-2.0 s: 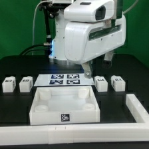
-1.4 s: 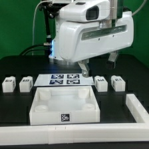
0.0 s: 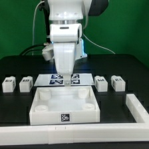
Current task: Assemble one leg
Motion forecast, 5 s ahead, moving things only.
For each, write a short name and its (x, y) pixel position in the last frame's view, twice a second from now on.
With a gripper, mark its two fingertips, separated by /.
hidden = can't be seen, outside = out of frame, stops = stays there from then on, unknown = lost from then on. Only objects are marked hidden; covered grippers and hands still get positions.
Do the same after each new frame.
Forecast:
white square tabletop: (65, 105) (65, 105) (65, 105) (65, 105) (66, 106) (69, 107) (85, 110) (95, 112) (102, 112) stops
robot gripper: (68, 86)/(69, 73) (67, 96)/(66, 82) (65, 98)/(65, 84) (65, 96)/(64, 87) (64, 94)/(64, 90) (67, 95)/(67, 91) (80, 98)/(79, 94) (90, 100)/(89, 96) (97, 100)/(95, 96) (97, 102)/(94, 94) (97, 105)/(94, 92)

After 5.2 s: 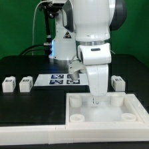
robot gripper: (97, 106)/(93, 91) (100, 98)/(100, 84) (104, 84)/(114, 74) (104, 82)/(126, 74) (106, 83)/(132, 77) (109, 80)/(136, 75) (109, 77)/(135, 73) (108, 76)/(133, 72) (108, 80)/(133, 77) (111, 84)/(132, 81) (114, 83)/(127, 81)

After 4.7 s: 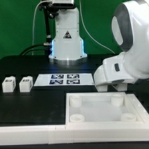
white table leg with tags: (119, 83) (120, 83) (118, 75) (116, 60) (116, 57) (123, 52) (118, 57) (129, 78) (131, 89) (130, 95) (130, 100)
robot gripper: (112, 84)/(129, 81) (115, 83)/(126, 81) (113, 76)/(125, 74) (111, 61)/(124, 59) (109, 55)/(125, 52) (113, 46)/(133, 43) (108, 50)/(128, 48) (118, 71)/(138, 67) (121, 82)/(141, 78) (119, 89)/(139, 84) (120, 94)/(139, 90)

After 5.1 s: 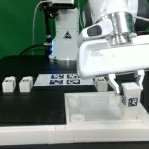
robot gripper: (120, 95)/(139, 91) (118, 96)/(141, 92) (113, 97)/(146, 91) (112, 95)/(147, 89) (111, 90)/(148, 83) (113, 94)/(145, 86) (115, 97)/(145, 87) (120, 96)/(139, 90) (119, 96)/(142, 95) (116, 94)/(134, 98) (116, 93)/(141, 99)

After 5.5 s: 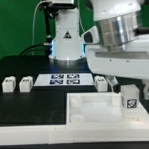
robot gripper: (116, 93)/(147, 100) (111, 97)/(145, 93) (112, 97)/(142, 93) (116, 95)/(138, 96) (122, 93)/(135, 99) (119, 92)/(140, 102) (113, 97)/(147, 100) (111, 100)/(148, 96) (115, 99)/(142, 98) (123, 96)/(136, 102) (124, 95)/(136, 105)

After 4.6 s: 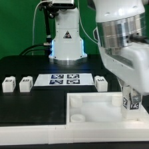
robot gripper: (125, 95)/(135, 103) (124, 95)/(136, 106) (115, 95)/(148, 104) (117, 97)/(146, 102) (119, 99)/(143, 101) (120, 98)/(142, 103) (121, 97)/(141, 106) (121, 96)/(141, 107) (121, 97)/(142, 105) (120, 99)/(142, 102) (120, 100)/(143, 100)

